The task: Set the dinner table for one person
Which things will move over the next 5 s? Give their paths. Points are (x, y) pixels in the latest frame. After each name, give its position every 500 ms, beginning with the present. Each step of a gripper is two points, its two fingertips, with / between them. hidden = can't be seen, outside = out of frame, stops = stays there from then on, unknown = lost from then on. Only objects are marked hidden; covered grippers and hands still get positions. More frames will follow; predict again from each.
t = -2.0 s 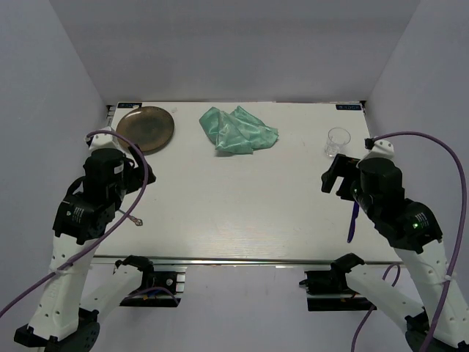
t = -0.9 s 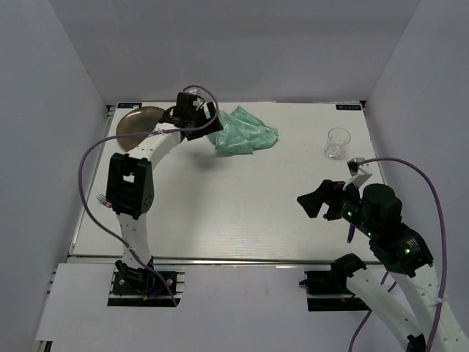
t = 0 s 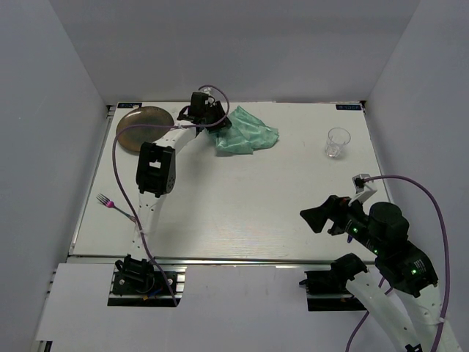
green satin placemat: (239, 132) (243, 135) (234, 158) (236, 174) (236, 174) (236, 174) (236, 174) (232, 176) (225, 181) stops
robot's left gripper: (224, 126)/(231, 124) (233, 127)/(233, 127) (236, 191)/(245, 195) (203, 196)/(221, 197) (183, 210)/(205, 205) (180, 212)/(203, 208) (180, 211)/(203, 207) (169, 208)/(192, 197) (152, 214)/(171, 196) (159, 235)/(178, 217) (172, 235)/(184, 220)
robot's right gripper: (301, 211)/(320, 209) (291, 203)/(310, 203) (293, 193)/(311, 195) (277, 195)/(296, 199) (274, 167)/(287, 172) (276, 166)/(283, 169) (278, 166)/(279, 166) (249, 157)/(249, 157) (181, 199)/(193, 194) (239, 162)/(258, 167) (265, 173)/(283, 180)

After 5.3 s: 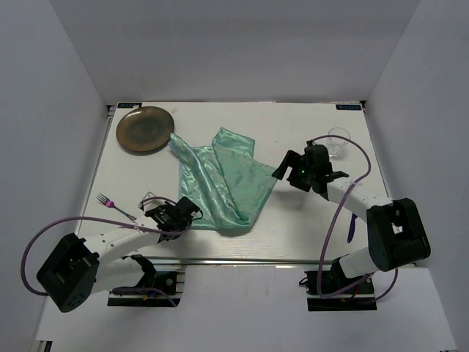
green satin placemat: (222, 183) (221, 184) (219, 185) (231, 175) (247, 155) (241, 139) (239, 135) (245, 154) (245, 161) (248, 162) (251, 164)
robot's left gripper: (176, 227)/(182, 219) (178, 226)/(178, 226) (174, 226)/(174, 226) (180, 211)/(180, 211) (167, 109)/(167, 109) (163, 95)/(163, 95) (161, 93)/(161, 93) (170, 204)/(184, 187) (193, 170)/(212, 157) (196, 179)/(215, 171) (202, 179)/(221, 171)
robot's right gripper: (273, 174)/(290, 182) (273, 168)/(287, 176) (278, 169)/(280, 170) (281, 171)/(281, 171) (326, 92)/(326, 92) (330, 72)/(330, 72) (335, 76)/(335, 76) (305, 167)/(321, 176) (287, 157)/(306, 163) (291, 173)/(311, 179) (302, 179)/(321, 187)

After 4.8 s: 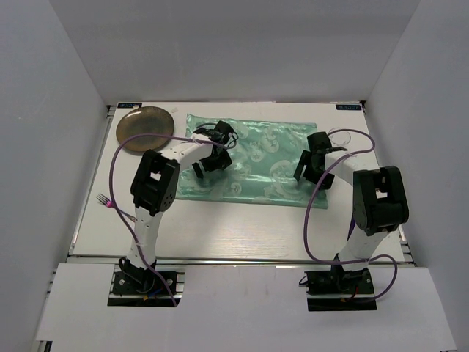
robot's left gripper: (202, 178)/(221, 170) (199, 184)/(218, 175) (197, 183)/(216, 175) (180, 166)/(200, 153) (134, 159)/(151, 139) (136, 180)/(141, 157) (143, 173)/(146, 152) (143, 157)/(146, 141) (143, 154)/(144, 147) (142, 151)/(142, 149) (142, 160)/(142, 159)
robot's right gripper: (300, 180)/(320, 187) (301, 179)/(321, 187) (299, 179)/(319, 187) (296, 143)/(315, 149) (299, 161)/(317, 162) (287, 185)/(295, 176) (289, 204)/(292, 189) (286, 201)/(289, 188) (285, 195)/(289, 184) stops

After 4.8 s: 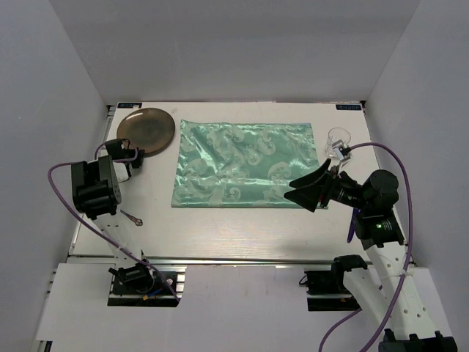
round brown plate: (146, 131) (145, 142) (144, 127) (207, 132) (250, 142) (251, 151) (252, 157) stops
robot's left gripper: (142, 153)/(142, 152) (140, 160)/(140, 159) (137, 150)/(137, 150) (182, 131)/(182, 131) (227, 154)/(228, 153) (229, 157)/(229, 156) (228, 168)/(229, 167) (226, 167)/(230, 160) (203, 168)/(218, 154) (169, 186)/(190, 175) (172, 191)/(194, 183)
robot's right gripper: (284, 192)/(289, 182) (286, 193)/(291, 183) (284, 195)/(290, 187) (288, 178)/(299, 174) (300, 171)/(316, 173) (300, 172)/(316, 174) (299, 174)/(314, 176) (298, 175)/(313, 176) (295, 160)/(312, 166) (317, 134)/(337, 140) (322, 124)/(338, 127)

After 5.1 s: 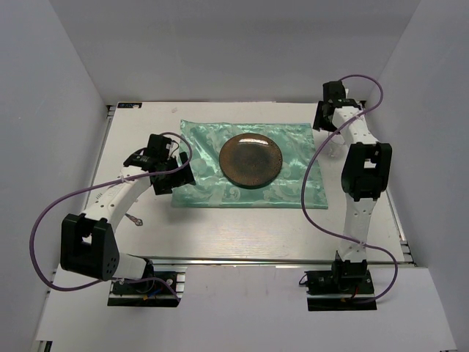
clear drinking glass: (337, 142) (333, 142) (313, 129) (299, 133) stops
dark purple knife: hidden hidden hidden (354, 216) (354, 216) (354, 216) (354, 216) (353, 213) (351, 210) (341, 196) (322, 185)
robot's left gripper: (173, 191)/(195, 183) (175, 191)/(196, 183) (175, 190)/(196, 183) (173, 188)/(195, 181) (171, 188)/(193, 181) (153, 193)/(177, 185) stops
robot's right gripper: (321, 130)/(337, 133) (328, 141)/(329, 141) (303, 119)/(304, 119) (288, 131)/(294, 131) (280, 117)/(301, 119) (333, 181)/(355, 191) (350, 202)/(370, 216) (344, 217)/(349, 221) (345, 217)/(347, 219) (337, 199)/(339, 200) (317, 186)/(320, 187)

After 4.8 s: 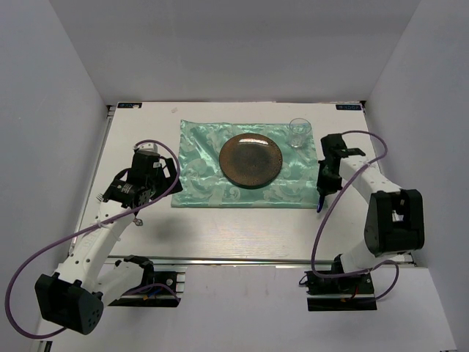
dark purple knife: (326, 186) (316, 183) (308, 180) (306, 178) stops
iridescent metal fork: (119, 210) (119, 210) (119, 210) (119, 210) (119, 210) (119, 210) (119, 210) (119, 210) (119, 209) (121, 203) (133, 177)
robot's left gripper: (155, 191)/(179, 185) (155, 192)/(179, 185) (156, 193)/(180, 186) (156, 193)/(180, 187) (156, 193)/(180, 187) (153, 195)/(177, 187) (131, 212)/(147, 192) (128, 230)/(137, 209) (118, 221)/(122, 211) (121, 201)/(121, 201) (137, 187)/(137, 187)
robot's right gripper: (322, 193)/(325, 193) (313, 185)/(316, 185) (308, 189)/(311, 189) (305, 182)/(307, 181) (304, 184)/(307, 184) (292, 175)/(314, 176) (280, 170)/(299, 168) (265, 197)/(275, 191) (265, 199)/(273, 192) (267, 194)/(277, 187) (268, 186)/(281, 179)

